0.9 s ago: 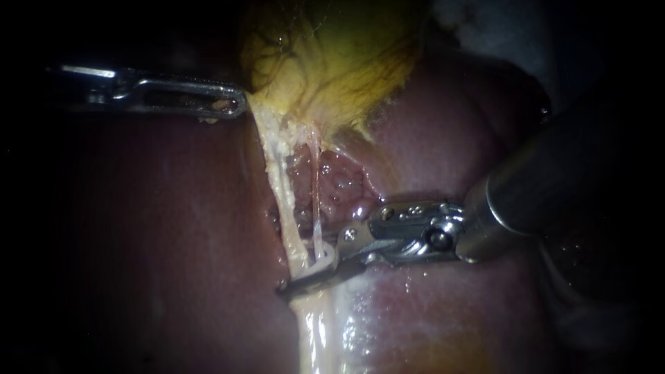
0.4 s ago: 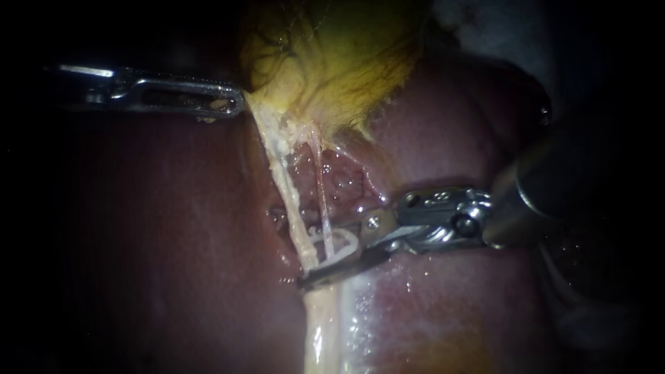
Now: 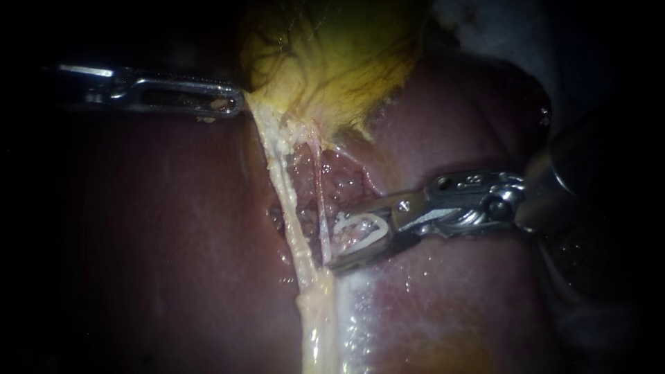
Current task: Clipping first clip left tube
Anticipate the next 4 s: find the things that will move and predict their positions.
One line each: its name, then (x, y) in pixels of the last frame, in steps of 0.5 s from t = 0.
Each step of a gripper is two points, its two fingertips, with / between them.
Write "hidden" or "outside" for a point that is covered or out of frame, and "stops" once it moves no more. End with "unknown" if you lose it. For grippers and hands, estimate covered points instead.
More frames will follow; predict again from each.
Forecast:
white surgical clip: (359, 234) (365, 249) (343, 261) (343, 253) (339, 245) (328, 237) (315, 247) (300, 261) (286, 276)
thick cream-colored duct: (291, 210) (290, 210) (289, 210) (290, 210) (290, 210) (289, 210) (286, 211) (282, 212) (278, 214)
right gripper: (328, 267)/(336, 219) (343, 291)/(331, 237) (327, 303)/(310, 250) (329, 292)/(311, 244) (325, 282)/(309, 236) (310, 274)/(303, 225) (293, 281)/(288, 239) (275, 293)/(271, 259) (257, 304)/(255, 279)

